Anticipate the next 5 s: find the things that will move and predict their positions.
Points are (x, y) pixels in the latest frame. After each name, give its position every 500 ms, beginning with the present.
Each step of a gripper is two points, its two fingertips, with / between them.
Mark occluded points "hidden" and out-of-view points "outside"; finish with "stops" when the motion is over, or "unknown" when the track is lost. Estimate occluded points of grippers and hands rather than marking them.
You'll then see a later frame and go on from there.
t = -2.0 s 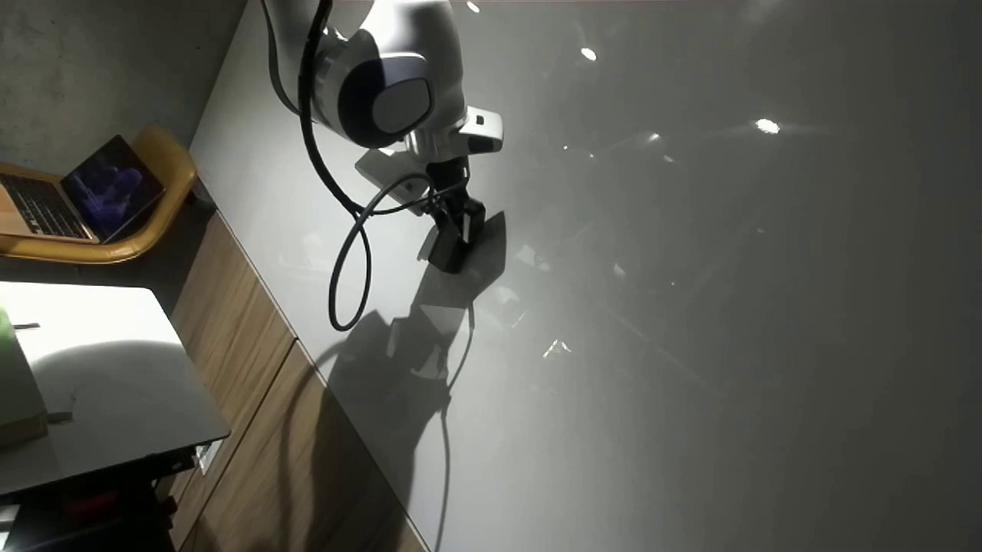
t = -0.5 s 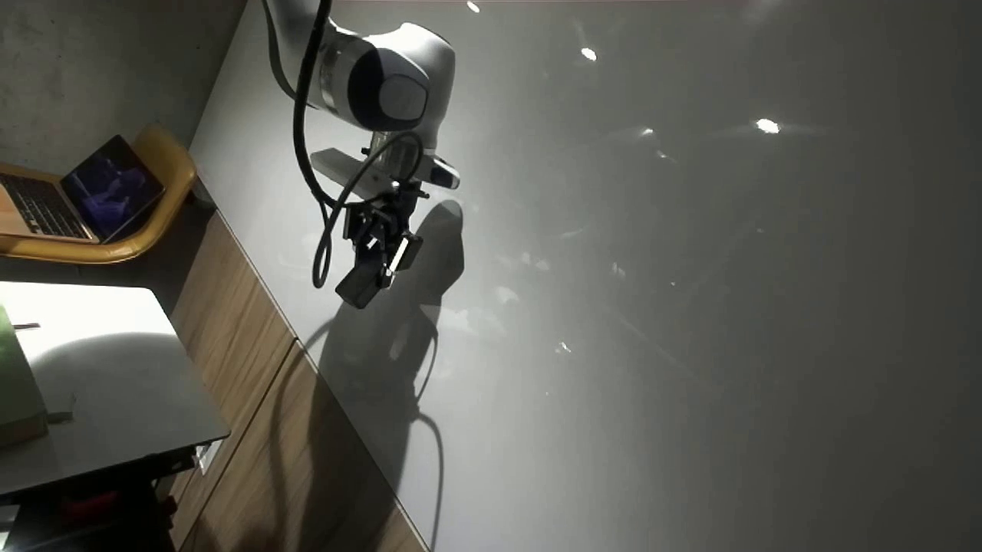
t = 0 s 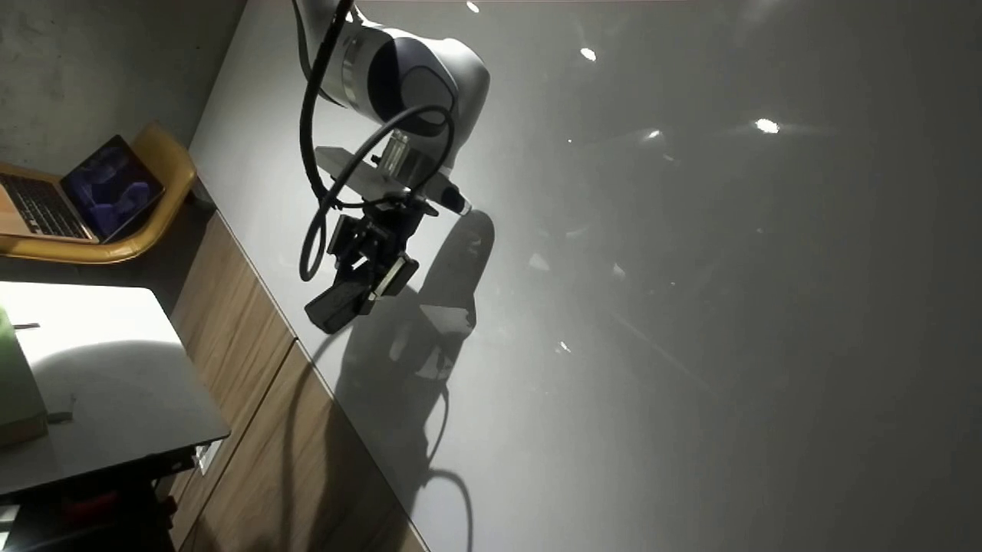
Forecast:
black whiteboard eraser: (345, 299) (386, 289) (421, 292) (428, 281) (443, 260) (477, 236) (484, 214) (477, 213) (476, 228) (474, 242) (469, 253)
gripper: (362, 314)/(339, 295) (395, 305)/(370, 288) (444, 303)/(418, 287) (442, 302)/(417, 286) (450, 270)/(426, 260) (495, 248)/(468, 242) (499, 222)/(474, 214) (487, 224)/(466, 213) (486, 228)/(465, 215) (485, 249)/(465, 235) (479, 266)/(459, 251)

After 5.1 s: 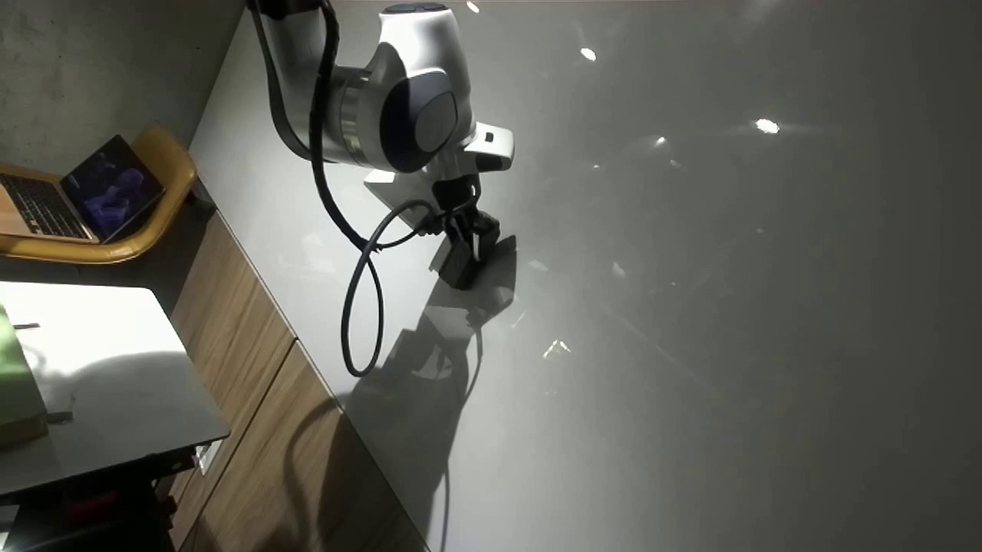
black whiteboard eraser: (468, 255) (468, 247) (471, 235) (466, 246) (456, 275) (462, 262) (485, 218) (483, 221) (472, 237) (461, 253) (426, 260)
gripper: (479, 266)/(459, 251) (479, 259)/(459, 244) (482, 245)/(462, 231) (474, 258)/(456, 243) (465, 289)/(447, 273) (469, 278)/(451, 263) (494, 229)/(475, 215) (492, 231)/(476, 215) (491, 242)/(476, 224) (478, 266)/(466, 245) (442, 289)/(432, 268)

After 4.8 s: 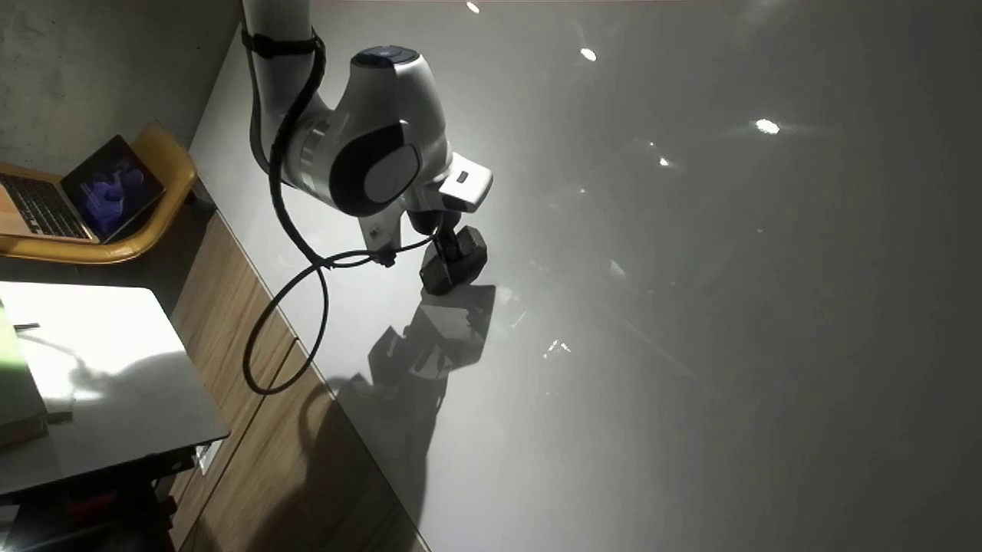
black whiteboard eraser: (454, 262) (383, 256) (321, 248) (292, 252) (254, 272) (204, 296) (186, 313) (184, 328) (182, 340) (166, 349) (157, 355)
gripper: (457, 282)/(446, 261) (409, 285)/(397, 266) (320, 262)/(306, 245) (298, 269)/(279, 250) (266, 293)/(241, 270) (208, 320)/(183, 294) (173, 346)/(148, 318) (169, 367)/(146, 337) (187, 366)/(164, 337) (168, 375)/(147, 345) (166, 378)/(144, 346)

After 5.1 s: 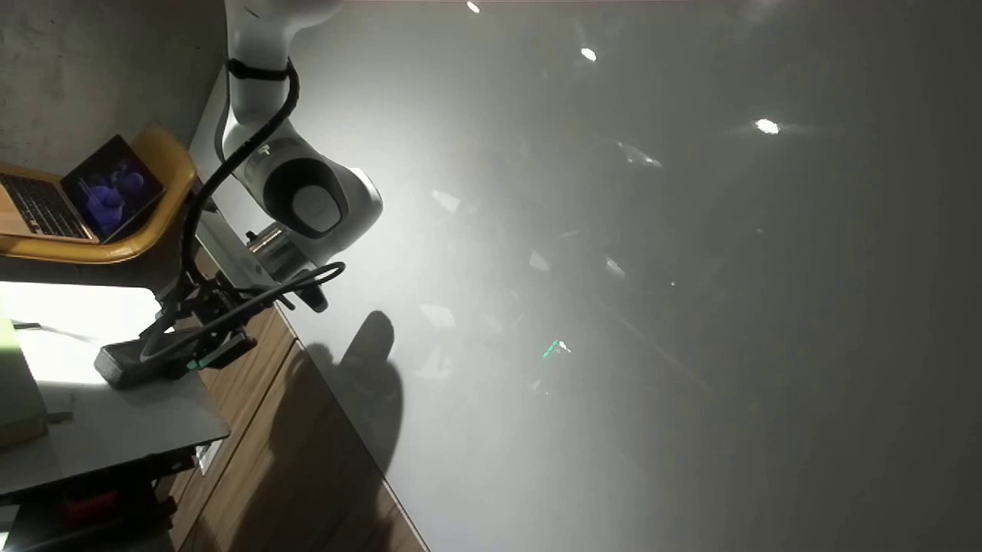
black whiteboard eraser: (157, 356) (157, 357) (156, 355) (155, 353) (160, 336) (182, 344) (186, 351) (169, 348) (159, 350) stops
gripper: (169, 379)/(145, 344) (183, 381)/(150, 334) (188, 376)/(161, 341) (185, 371)/(164, 345) (183, 348)/(163, 325) (216, 359)/(199, 340) (213, 362)/(201, 340) (197, 357)/(188, 333) (183, 365)/(173, 340) (194, 367)/(176, 326) (239, 338)/(211, 303)

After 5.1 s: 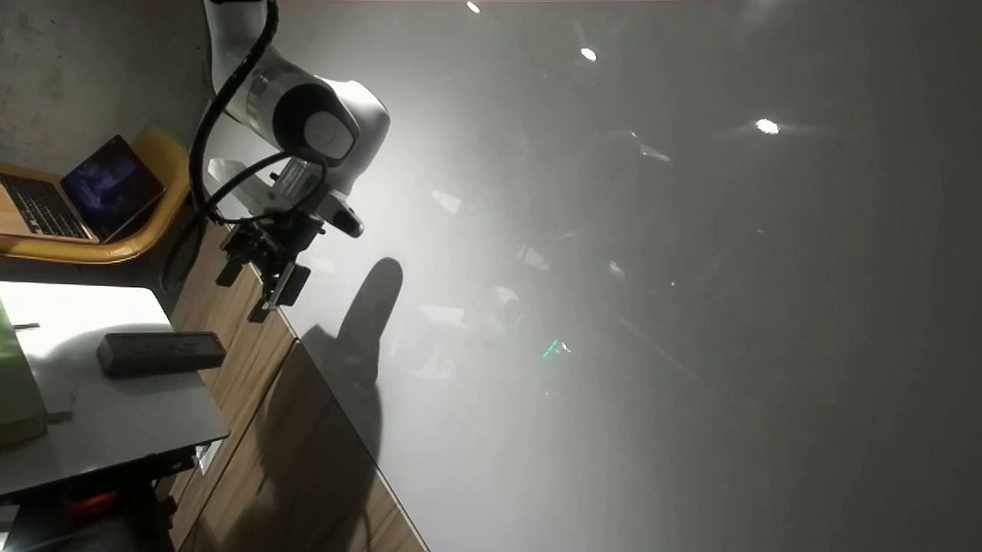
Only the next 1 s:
gripper: (256, 319)/(226, 286) (303, 252)/(268, 225) (316, 227)/(279, 201)

